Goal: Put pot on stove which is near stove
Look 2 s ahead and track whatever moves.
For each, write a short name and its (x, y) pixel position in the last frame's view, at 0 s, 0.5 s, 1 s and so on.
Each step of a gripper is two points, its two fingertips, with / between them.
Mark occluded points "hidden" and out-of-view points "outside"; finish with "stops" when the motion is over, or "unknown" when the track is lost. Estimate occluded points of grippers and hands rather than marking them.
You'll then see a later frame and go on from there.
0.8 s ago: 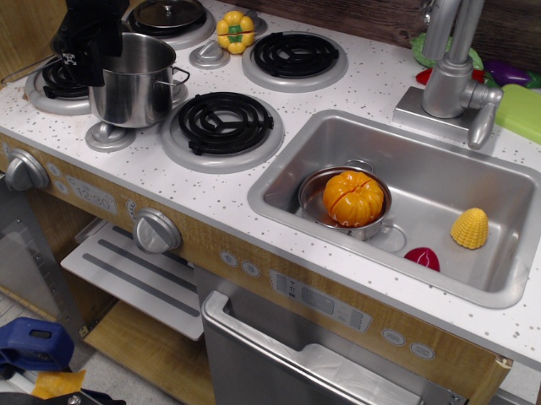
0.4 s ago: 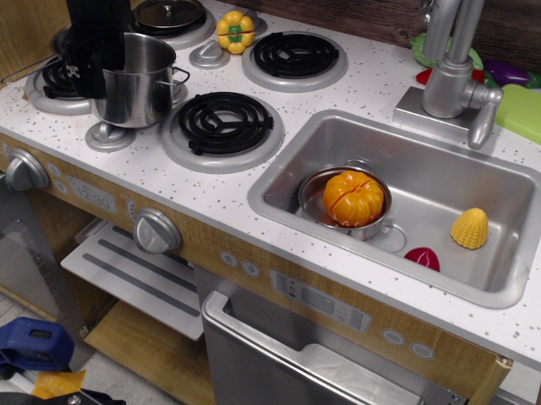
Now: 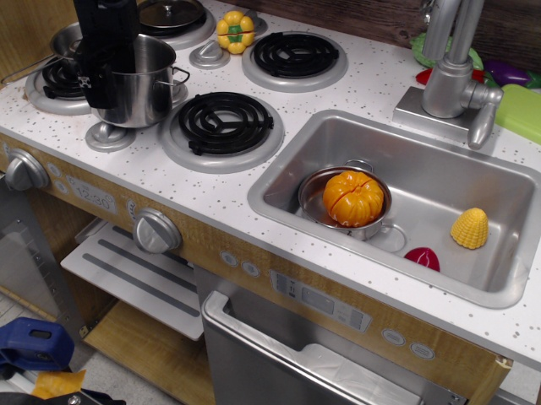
tall steel pot with two handles: (133, 80) (139, 73) (145, 67) (172, 62) (213, 57)
black robot gripper: (106, 106)/(124, 78) (120, 100)/(132, 81) (135, 94)/(139, 83) (172, 89)/(173, 82) (225, 85)/(224, 78)

